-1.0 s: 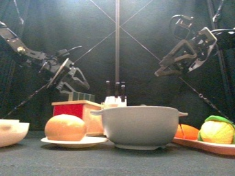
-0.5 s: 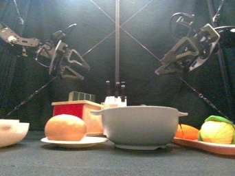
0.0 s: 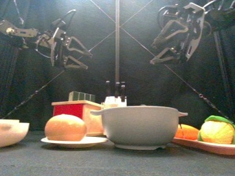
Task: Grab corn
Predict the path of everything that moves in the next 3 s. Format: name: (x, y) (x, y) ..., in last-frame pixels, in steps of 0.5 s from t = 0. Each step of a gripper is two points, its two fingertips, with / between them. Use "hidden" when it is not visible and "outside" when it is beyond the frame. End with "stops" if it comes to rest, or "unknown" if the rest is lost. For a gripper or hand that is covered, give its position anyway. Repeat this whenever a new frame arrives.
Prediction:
yellow toy corn with green husk: (218, 130) (218, 130) (218, 130) (217, 131) (214, 131) (213, 130) (210, 114)
robot's left gripper: (86, 64)/(90, 54) (77, 61)/(79, 51) (73, 62)/(76, 52) (72, 65)/(74, 55) (71, 66)/(74, 56) stops
robot's right gripper: (157, 42)/(154, 61) (158, 49)/(161, 69) (202, 71)/(190, 89) (214, 101)/(199, 111) (225, 119)/(205, 125) (224, 126)/(205, 130) (221, 114)/(205, 120)

